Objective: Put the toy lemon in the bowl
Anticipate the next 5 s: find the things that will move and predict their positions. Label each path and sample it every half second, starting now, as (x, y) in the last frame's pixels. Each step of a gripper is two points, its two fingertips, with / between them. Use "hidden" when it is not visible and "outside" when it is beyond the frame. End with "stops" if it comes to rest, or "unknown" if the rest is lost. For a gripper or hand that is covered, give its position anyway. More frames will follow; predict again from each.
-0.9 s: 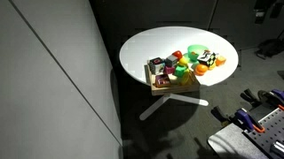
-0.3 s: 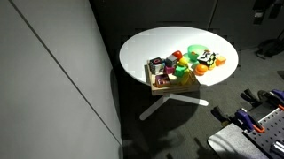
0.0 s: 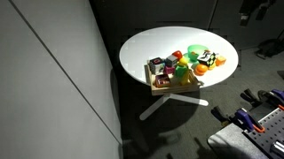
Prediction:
gripper: (259, 21)/(244, 26) (236, 24)/(222, 30) (220, 30)/(207, 35) (212, 37)/(201, 43) (212, 37)/(200, 43) (210, 44)/(198, 50) (199, 49)/(188, 55) (192, 52)/(181, 57) (190, 55)/(180, 60) (188, 57)/(179, 62) (187, 59)/(181, 62)

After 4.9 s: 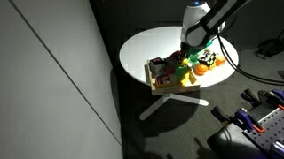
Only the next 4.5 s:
yellow toy lemon: (184, 61) (188, 57) (193, 52) (200, 49) (200, 51) stops
gripper: (186, 59)/(180, 63) (190, 55)/(184, 59) (195, 49)/(189, 52) (203, 47)/(195, 50) (209, 47)/(200, 50) (210, 45)/(197, 49) (206, 42)/(194, 45) (212, 39)/(200, 43) (217, 38)/(205, 43) (220, 37)/(208, 41)

